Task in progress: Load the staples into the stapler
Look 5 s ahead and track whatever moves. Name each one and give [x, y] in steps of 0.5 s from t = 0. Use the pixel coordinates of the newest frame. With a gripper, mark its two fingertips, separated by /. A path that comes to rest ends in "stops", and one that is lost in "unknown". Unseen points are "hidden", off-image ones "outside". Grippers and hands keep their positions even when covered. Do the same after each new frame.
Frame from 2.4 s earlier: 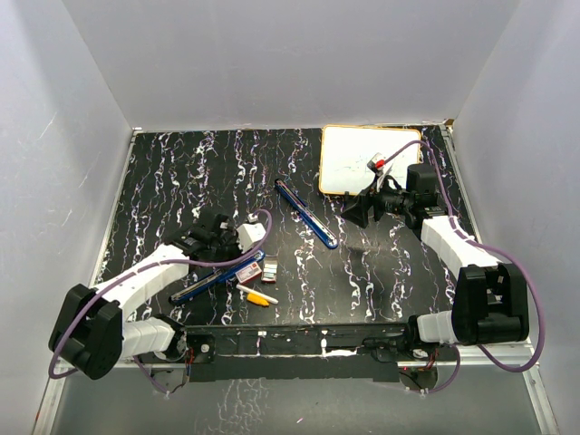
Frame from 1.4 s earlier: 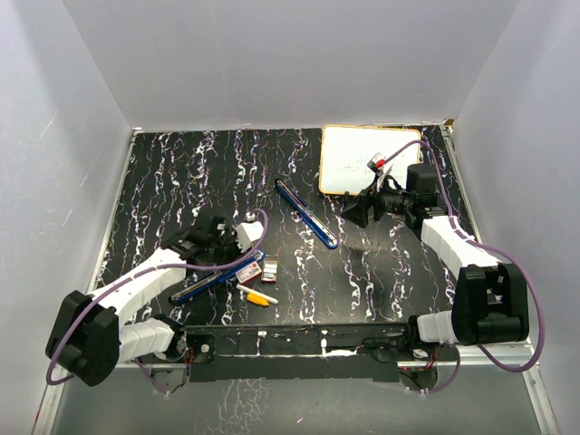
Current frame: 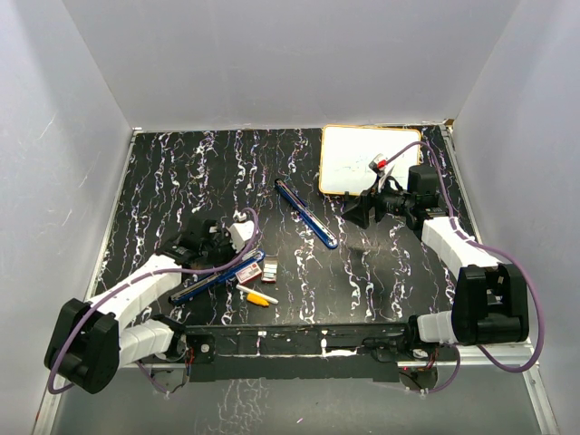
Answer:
blue stapler: [217, 277] [217, 277] [217, 277] [217, 277] [217, 277] [217, 277] [217, 277] [217, 277] [217, 277] [212, 269] [211, 254]
robot's left gripper: [239, 257]/[241, 261] [239, 257]/[241, 261] [238, 257]/[240, 261] [237, 258]/[239, 261] [237, 258]/[239, 261] [237, 260]/[239, 263] [236, 259]/[241, 266] [231, 249]/[242, 267] [229, 249]/[238, 268] [221, 264]/[225, 274] [217, 242]/[220, 248]
robot's right gripper: [342, 214]/[354, 200] [342, 214]/[354, 201] [342, 214]/[354, 200] [342, 213]/[354, 199] [342, 213]/[355, 199] [342, 213]/[355, 199] [342, 213]/[355, 199] [343, 213]/[355, 198] [326, 229]/[340, 210] [326, 230]/[340, 211] [320, 238]/[332, 219]

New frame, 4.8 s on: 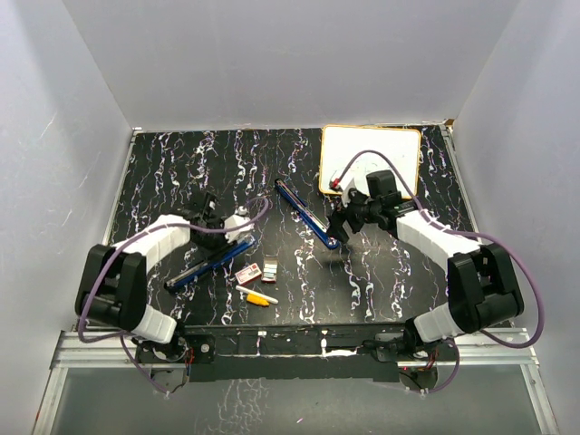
blue stapler: [209, 264] [215, 236] [218, 228] stops
robot's left gripper: [216, 252]/[219, 260] [223, 230]/[224, 236] [229, 215]/[232, 229] [189, 188]/[204, 199] stops
robot's right gripper: [325, 233]/[339, 214] [311, 239]/[322, 220] [299, 247]/[306, 227] [275, 269]/[277, 254] [268, 265]/[269, 256] [270, 266]/[271, 258] [266, 258]/[267, 249] [269, 264]/[270, 257] stops

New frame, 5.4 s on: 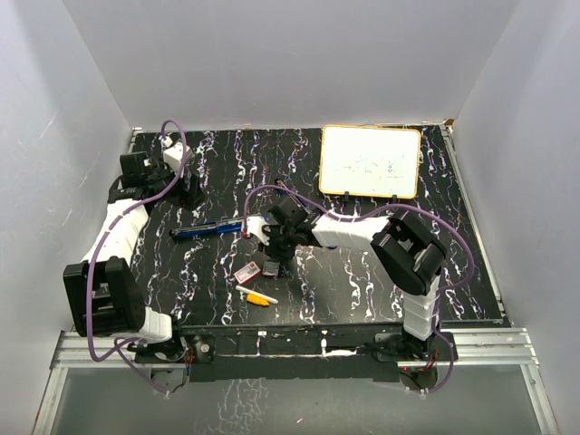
robot's right gripper: [273, 260]/[273, 256] [272, 262]/[273, 257] [270, 259]/[270, 256] [276, 250]/[276, 247] [293, 266]/[294, 258] [295, 263]/[296, 253] [295, 265]/[295, 252] [292, 262]/[292, 253] [294, 261]/[295, 253] [288, 262]/[290, 252] [284, 261]/[285, 252]

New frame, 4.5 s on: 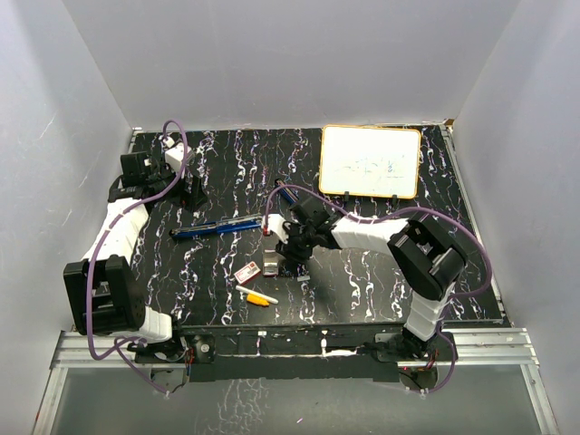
blue stapler: [306, 214] [306, 214] [306, 214] [306, 214] [306, 214] [306, 214] [306, 214] [306, 217] [304, 233] [303, 251] [307, 250]
robot's left gripper: [189, 186]/[210, 198] [189, 185]/[209, 198] [189, 185]/[209, 198] [189, 185]/[209, 198] [189, 182]/[212, 194] [246, 187]/[260, 206] [305, 200]/[300, 224] [331, 226]/[323, 239] [331, 246]/[327, 250] [330, 276]/[326, 279] [341, 272]/[331, 279]
robot's right gripper: [288, 262]/[290, 252] [284, 261]/[286, 251] [285, 263]/[287, 252] [287, 259]/[288, 255] [293, 250]/[294, 246] [315, 201]/[317, 198] [358, 184]/[361, 183] [365, 189]/[369, 187] [366, 189]/[369, 187] [365, 198]/[369, 196] [365, 206]/[368, 204]

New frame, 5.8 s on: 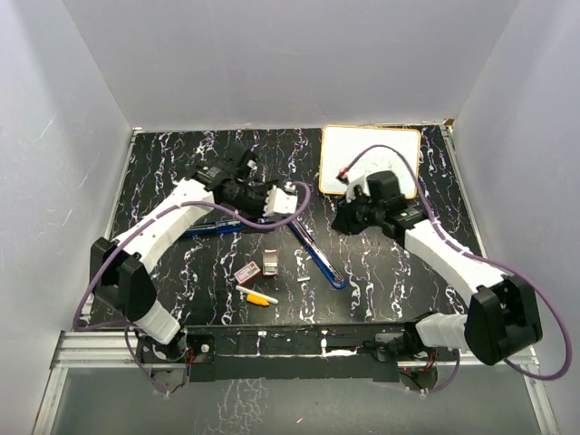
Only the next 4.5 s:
blue stapler: [314, 249] [314, 249] [314, 249] [314, 249] [313, 244] [311, 234] [309, 224] [309, 224] [304, 228] [304, 228]
robot's left gripper: [275, 209]/[270, 233] [264, 203]/[264, 226] [294, 213]/[286, 232] [311, 227]/[299, 242] [304, 231]/[298, 238] [299, 218]/[294, 223] [301, 204]/[292, 212] [304, 199]/[293, 214] [275, 181]/[273, 204] [272, 179]/[276, 202]
robot's right gripper: [332, 226]/[335, 224] [316, 241]/[319, 239] [340, 217]/[343, 215] [345, 215]/[348, 214] [346, 217]/[349, 215] [347, 217]/[350, 215] [344, 219]/[347, 217] [335, 221]/[337, 219] [321, 233]/[323, 230] [322, 232]/[324, 229]

